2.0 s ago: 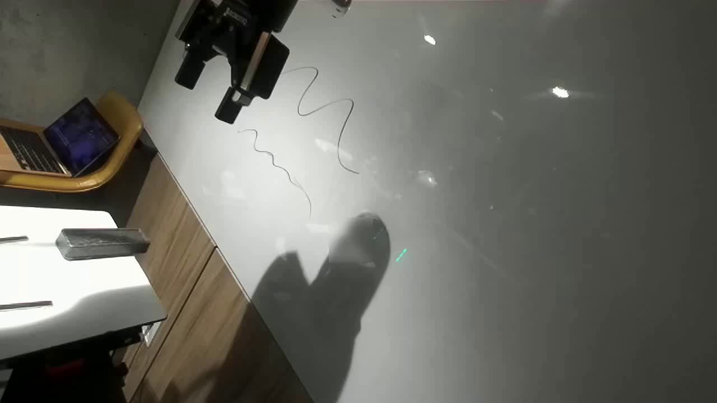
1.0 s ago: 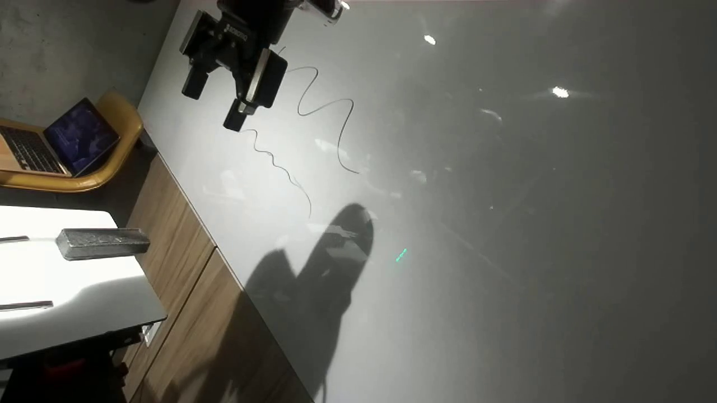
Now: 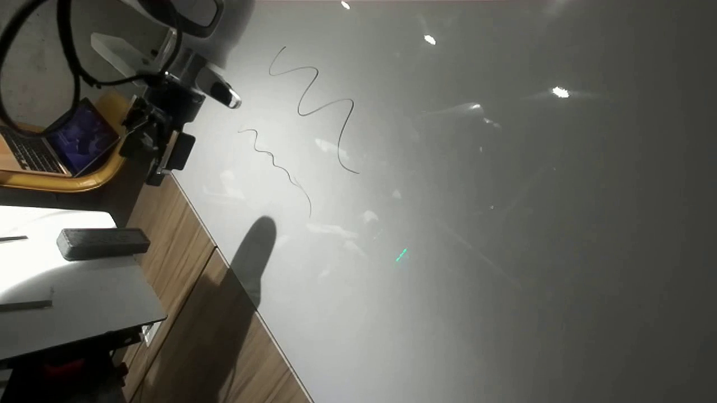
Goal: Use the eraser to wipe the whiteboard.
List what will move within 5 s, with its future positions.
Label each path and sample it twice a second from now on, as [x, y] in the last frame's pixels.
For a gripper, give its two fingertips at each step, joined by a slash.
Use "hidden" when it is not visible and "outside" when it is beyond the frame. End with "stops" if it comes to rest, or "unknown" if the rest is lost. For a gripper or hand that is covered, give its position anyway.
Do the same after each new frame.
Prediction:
dark gray whiteboard eraser: [103, 243] [103, 243] [103, 243] [103, 243] [103, 243] [103, 243] [131, 216] [184, 165] [230, 96] [261, 55] [273, 49]
gripper: [152, 184]/[127, 158] [124, 216]/[100, 188] [122, 227]/[98, 200] [113, 240]/[88, 211] [109, 249]/[81, 221] [104, 252]/[82, 231] [107, 248]/[91, 232] [178, 186]/[158, 177] [239, 89]/[219, 88] [269, 57]/[251, 58] [283, 50]/[266, 52]

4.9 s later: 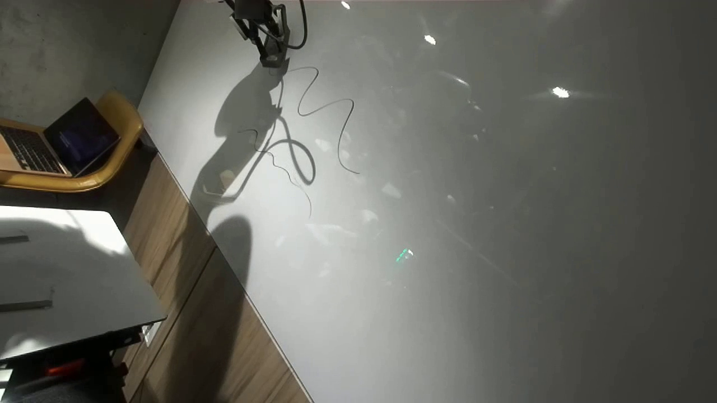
dark gray whiteboard eraser: [273, 49] [274, 51] [272, 56] [277, 65] [295, 79] [324, 94] [346, 106] [333, 105] [289, 95] [274, 84] [268, 70]
gripper: [282, 50]/[265, 52] [281, 52]/[265, 54] [280, 59]/[264, 61] [283, 65]/[268, 67] [302, 80]/[287, 83] [335, 94]/[319, 97] [357, 106]/[341, 110] [343, 105]/[327, 109] [299, 97]/[284, 100] [279, 88]/[265, 91] [275, 69]/[261, 72]

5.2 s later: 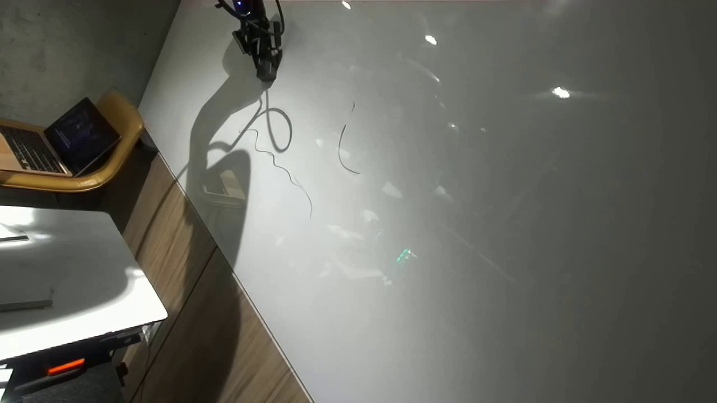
dark gray whiteboard eraser: [268, 64] [282, 68] [302, 75] [344, 105] [385, 159] [359, 164] [331, 138] [354, 143] [377, 148] [374, 147] [312, 126]
gripper: [276, 66]/[262, 69] [282, 68]/[268, 71] [309, 75]/[295, 79] [350, 99]/[334, 104] [404, 166]/[385, 167] [365, 172]/[348, 171] [321, 125]/[305, 124] [321, 122]/[306, 122] [369, 146]/[351, 147] [390, 152]/[370, 152] [317, 131]/[300, 131]

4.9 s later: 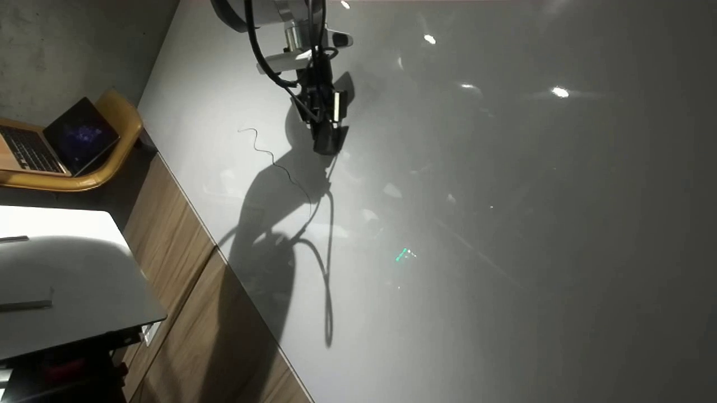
dark gray whiteboard eraser: [327, 134] [271, 103] [266, 90] [266, 78] [290, 73] [314, 69] [285, 93] [252, 119] [244, 125] stops
gripper: [336, 139]/[319, 139] [278, 107]/[263, 107] [263, 94]/[248, 95] [275, 81]/[260, 83] [314, 61]/[299, 66] [326, 68]/[310, 73] [289, 106]/[274, 110] [257, 129]/[243, 130] [246, 130]/[232, 131] stops

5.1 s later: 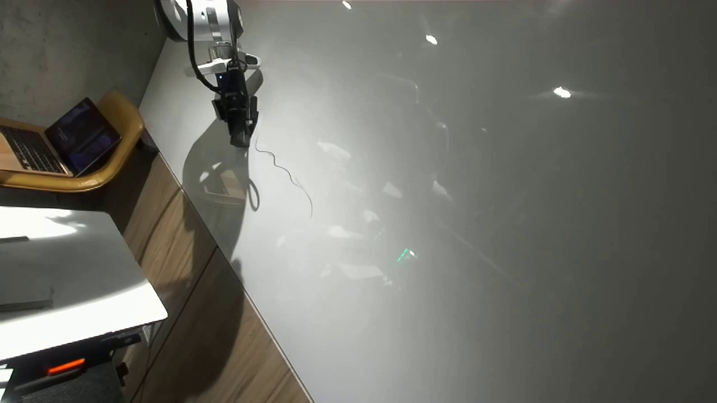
dark gray whiteboard eraser: [241, 128] [260, 141] [279, 164] [295, 198] [307, 214] [310, 216] [280, 184] [263, 162] [250, 144] [237, 129] [232, 123]
gripper: [249, 134]/[235, 135] [266, 144]/[252, 145] [289, 165]/[274, 165] [304, 205]/[287, 205] [317, 221]/[300, 220] [322, 226]/[305, 225] [288, 189]/[273, 190] [267, 163]/[252, 164] [253, 147]/[239, 149] [245, 132]/[231, 135] [239, 127]/[225, 129]

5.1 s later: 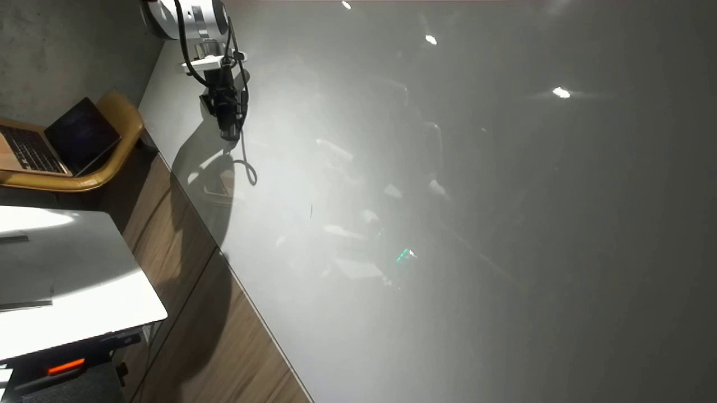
dark gray whiteboard eraser: [231, 122] [243, 136] [267, 160] [304, 196] [330, 215] [307, 185] [303, 168] [309, 186] [304, 210] [273, 218] [229, 229]
gripper: [240, 127]/[225, 129] [249, 137]/[235, 139] [274, 164]/[259, 167] [314, 200]/[298, 202] [345, 230]/[327, 228] [314, 191]/[298, 189] [312, 170]/[295, 169] [315, 192]/[298, 190] [319, 221]/[302, 217] [274, 226]/[256, 221] [238, 234]/[218, 224]

